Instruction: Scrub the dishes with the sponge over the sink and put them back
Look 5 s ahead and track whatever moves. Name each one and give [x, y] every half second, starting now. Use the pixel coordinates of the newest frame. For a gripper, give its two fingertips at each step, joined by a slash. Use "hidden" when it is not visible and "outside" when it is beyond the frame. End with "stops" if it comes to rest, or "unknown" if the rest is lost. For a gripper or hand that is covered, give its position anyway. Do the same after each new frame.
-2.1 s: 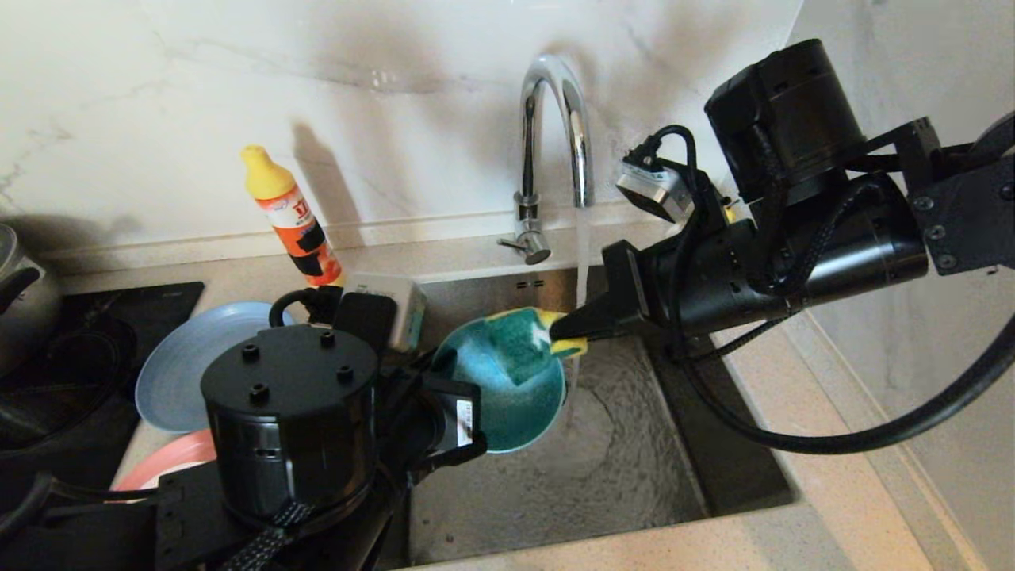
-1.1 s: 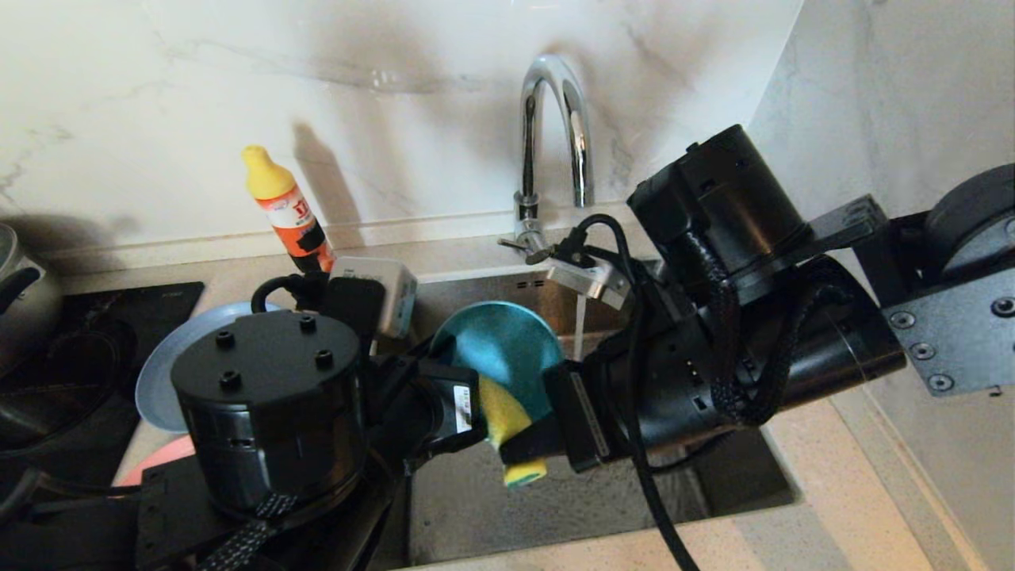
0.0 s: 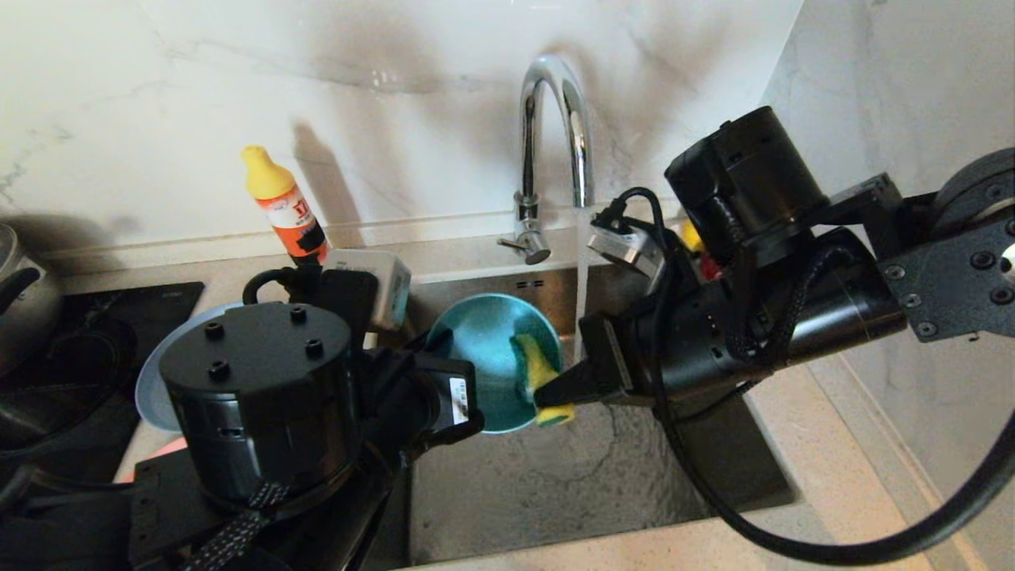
teal bowl: [495, 363] [489, 370] [490, 373] [491, 373] [491, 374] [489, 375] [505, 380] [524, 382] [536, 355] [545, 338] [557, 339]
yellow and green sponge: [541, 381] [532, 358] [498, 344] [515, 340] [536, 336] [565, 331] [648, 337] [745, 348] [800, 381] [810, 382] [818, 386]
robot's left gripper: [439, 334]/[441, 334] [435, 341]/[437, 341] [437, 342]/[439, 342] [436, 341]/[438, 341] [435, 342]/[438, 342] [435, 342]/[437, 343] [444, 339]/[446, 339] [477, 362]/[478, 362] [489, 345]/[491, 344] [506, 332]/[507, 332] [516, 335]/[517, 334]
robot's right gripper: [542, 397]/[544, 397] [528, 345]/[529, 346] [489, 341]/[490, 342] [512, 337]/[514, 338] [560, 328]/[561, 329] [587, 335]/[589, 335] [642, 328]/[643, 329] [748, 354]/[749, 355] [809, 392]/[810, 393] [812, 392]/[813, 392] [821, 394]/[822, 395]

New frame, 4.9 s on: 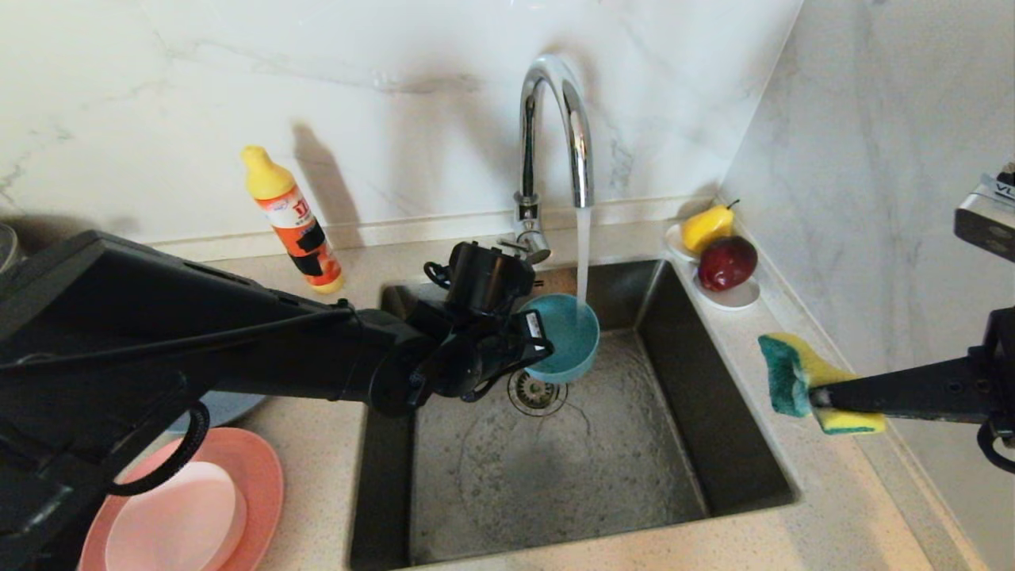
teal bowl: [555, 338] [560, 345] [538, 350] [486, 328] [444, 276] [413, 215] [410, 210] [409, 210] [411, 222] [416, 246] [418, 241]
yellow and green sponge: [817, 385] [820, 388] [820, 396] [814, 408] [804, 420] [786, 435] [783, 431] [781, 425] [780, 422] stops
robot's left gripper: [514, 334]/[515, 334] [520, 340]/[521, 339] [505, 352]/[507, 352] [439, 314]/[441, 314] [397, 256]/[399, 255] [361, 192]/[363, 192] [304, 138]/[307, 138] [336, 160]/[339, 160] [360, 210]/[362, 210] [360, 217]/[362, 217] [383, 234]/[385, 234]
robot's right gripper: [819, 394]/[820, 395] [825, 398]/[826, 398] [827, 406]/[828, 406] [820, 425]/[820, 425] [808, 431]/[808, 431] [789, 445]/[790, 446] [799, 443]/[799, 443] [797, 444]/[797, 444] [782, 433]/[783, 434] [782, 433]/[782, 433] [777, 417]/[778, 417]

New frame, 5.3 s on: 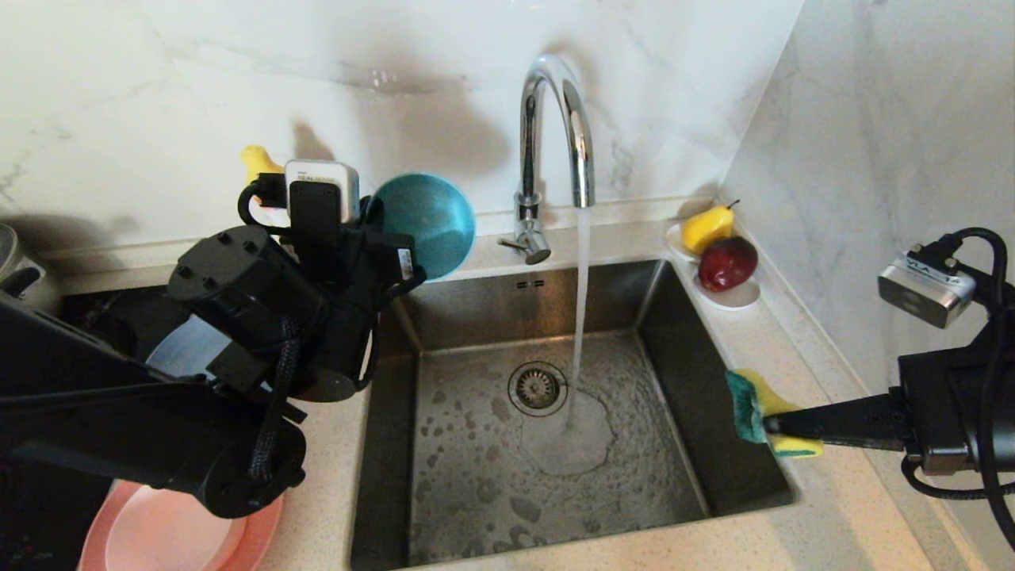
teal bowl: [419, 228] [417, 206] [420, 193] [417, 191] [411, 228] [354, 271] [187, 276] [89, 294] [66, 319] [54, 338] [63, 343]
yellow and green sponge: [769, 412] [773, 410] [774, 410] [777, 408] [788, 411] [802, 424] [806, 435] [797, 446] [789, 448] stops
robot's left gripper: [371, 205]/[373, 205] [369, 183]/[371, 183] [371, 165]/[373, 165] [368, 156]/[370, 156] [370, 201]/[372, 201] [328, 274]/[330, 274] [137, 289]/[139, 288] [9, 323]/[12, 322] outside [14, 373]/[16, 372] [22, 379]/[33, 370]
robot's right gripper: [773, 422]/[774, 422] [775, 418]/[776, 418] [777, 419]/[778, 419] [778, 418]/[779, 419] [792, 418]/[792, 419] [808, 434]/[808, 435] [808, 445]/[808, 446] [802, 452]/[803, 453] [793, 458]/[794, 459] stops

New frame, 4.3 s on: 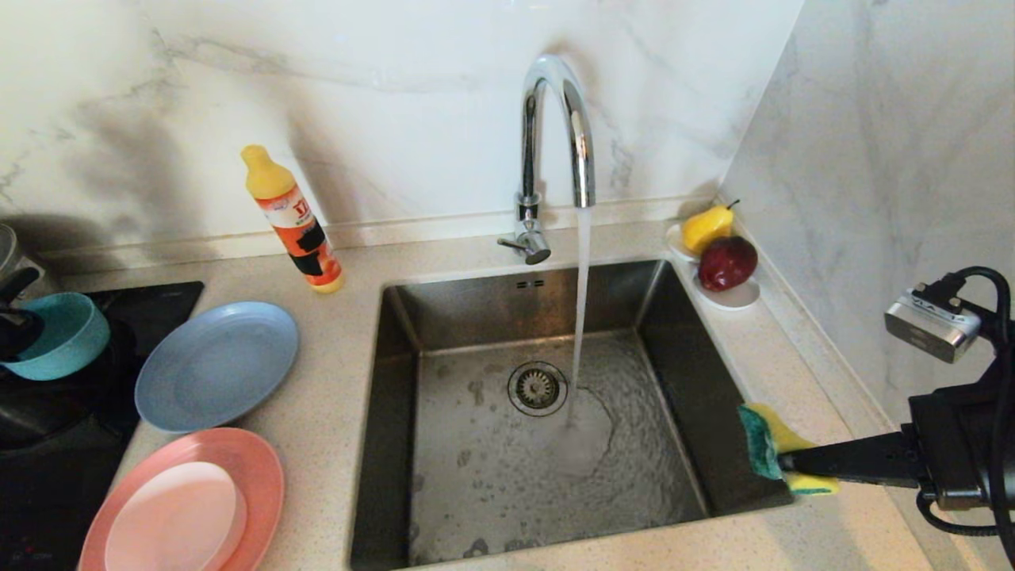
teal bowl: [51, 336] [60, 342] [70, 347] [76, 351] stops
pink bowl: [176, 520] [176, 520] [176, 520] [176, 520] [176, 520] [176, 520] [176, 520] [175, 517] [173, 513] [171, 496] [177, 461]
robot's left gripper: [2, 365]/[4, 364] [28, 378]/[29, 376] [8, 382]/[47, 346] [1, 328]/[17, 316] [63, 484]/[87, 474] [67, 547]/[149, 515] [107, 541]/[197, 500] [119, 534]/[211, 490] [105, 526]/[202, 483] [118, 513]/[164, 492] [127, 506]/[128, 505]
robot's right gripper: [787, 459]/[788, 459] [790, 457]/[790, 458] [793, 456]/[794, 457] [797, 465]/[798, 466] [801, 470]/[801, 470] [803, 475]/[803, 475] [806, 472]/[806, 472] [803, 471]/[804, 471] [801, 473]/[802, 474] stops

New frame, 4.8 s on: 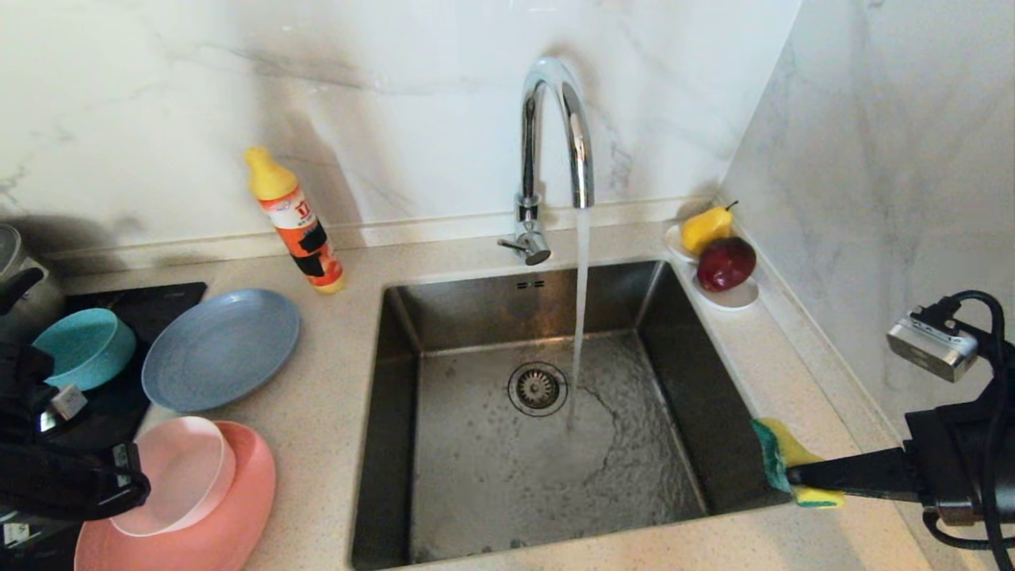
yellow and green sponge: [791, 463] [797, 462] [802, 461] [808, 459] [826, 451] [840, 448] [846, 445] [848, 441] [844, 441] [842, 439] [829, 436]
pink bowl: [170, 476] [189, 439] [209, 402] [239, 367] [428, 346] [542, 341] [575, 340] [578, 338] [538, 314] [514, 261] [497, 230]
robot's left gripper: [129, 506]/[130, 505] [117, 500]/[119, 499] [79, 422]/[80, 422] [210, 379]/[211, 378] [397, 356]/[398, 356] [508, 348]/[509, 348] [542, 355]/[543, 355] [540, 350]/[541, 350] [498, 323]/[499, 322] [469, 268]/[470, 268] [451, 226]/[452, 226]
robot's right gripper: [796, 472]/[797, 473] [795, 474]/[796, 474] [798, 472]/[798, 473] [813, 471]/[813, 471] [830, 464]/[831, 464] [847, 462]/[848, 463] [855, 458]/[855, 458] [856, 455]/[856, 455] [850, 455]/[850, 455] [847, 453]/[848, 454] [837, 451]/[838, 452]

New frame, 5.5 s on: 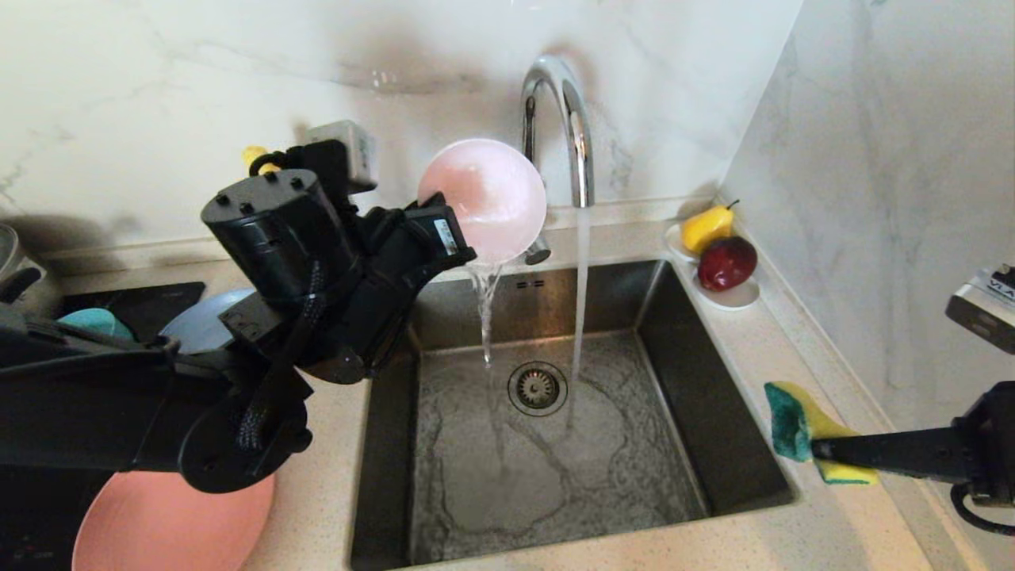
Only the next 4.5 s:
yellow and green sponge: [815, 433] [809, 439] [815, 431] [817, 437] [771, 463] [668, 437] [566, 411] [553, 377] [545, 356] [531, 370]
pink bowl: [482, 203] [474, 175] [478, 221] [495, 340] [515, 398] [526, 382] [538, 365] stops
robot's left gripper: [433, 198]/[434, 198] [420, 165]/[421, 165] [432, 210]/[434, 210] [441, 330]/[442, 330] [474, 376]/[475, 376] [483, 359]/[484, 359] [483, 347]/[484, 347] stops
robot's right gripper: [820, 445]/[820, 446] [813, 450]/[813, 450] [818, 442]/[819, 443] [835, 446]/[835, 446] [783, 482]/[783, 482] [639, 457]/[640, 456] [563, 423]/[565, 423] [552, 383]/[553, 383] [542, 357]/[543, 358] [527, 373]/[529, 373]

